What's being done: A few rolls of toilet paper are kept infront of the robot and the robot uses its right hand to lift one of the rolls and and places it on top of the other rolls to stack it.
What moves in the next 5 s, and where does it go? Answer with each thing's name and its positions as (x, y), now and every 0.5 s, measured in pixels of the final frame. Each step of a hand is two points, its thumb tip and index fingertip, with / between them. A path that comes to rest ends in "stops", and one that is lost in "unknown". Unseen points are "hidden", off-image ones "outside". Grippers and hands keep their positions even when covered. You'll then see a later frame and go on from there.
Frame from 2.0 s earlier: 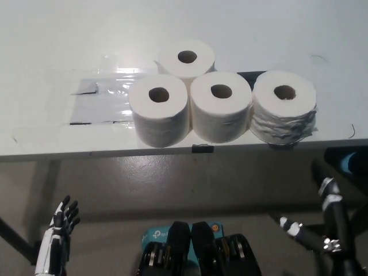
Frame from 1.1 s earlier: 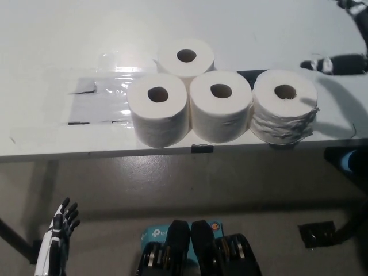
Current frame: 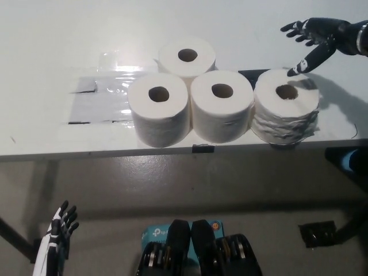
right robot hand: (288, 74)/(281, 30) (275, 86)/(270, 53) (275, 86)/(273, 53) (278, 85)/(274, 51) (279, 83)/(273, 48) (285, 84)/(278, 53) (291, 86)/(281, 57) (294, 91)/(281, 63) (291, 97)/(279, 68) (288, 101)/(281, 70) (295, 96)/(295, 70)

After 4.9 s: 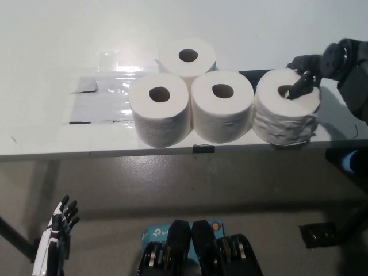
crumpled white toilet paper roll: (286, 107) (309, 98) (328, 86) (333, 66) (324, 21) (296, 12) (264, 16) (250, 25) (243, 36) (235, 38) (212, 47)
right robot hand: (285, 96)/(287, 67) (333, 95)/(329, 79) (346, 94)/(320, 100) (348, 83)/(306, 100) (339, 36)/(295, 55) (313, 23)/(278, 50) (283, 24)/(257, 53) (270, 28)/(248, 51) (265, 36)/(247, 44) (256, 35)/(240, 34) (233, 39)/(230, 25)

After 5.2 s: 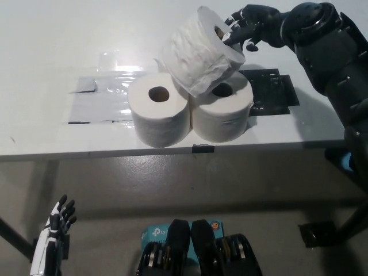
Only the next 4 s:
crumpled white toilet paper roll: (203, 52) (202, 52) (187, 63) (172, 67) stops
left robot hand: (55, 215)/(65, 195) (56, 215)/(65, 195) (56, 214)/(65, 194) (58, 211)/(67, 192) (62, 196)/(71, 178) (69, 180)/(78, 162) (70, 191)/(79, 173) (67, 219)/(77, 204) (68, 218)/(78, 203)
right robot hand: (223, 41)/(226, 22) (222, 40)/(225, 20) (203, 38)/(210, 3) outside outside outside (347, 114)/(367, 46) (328, 223)/(355, 160) (271, 235)/(300, 173)

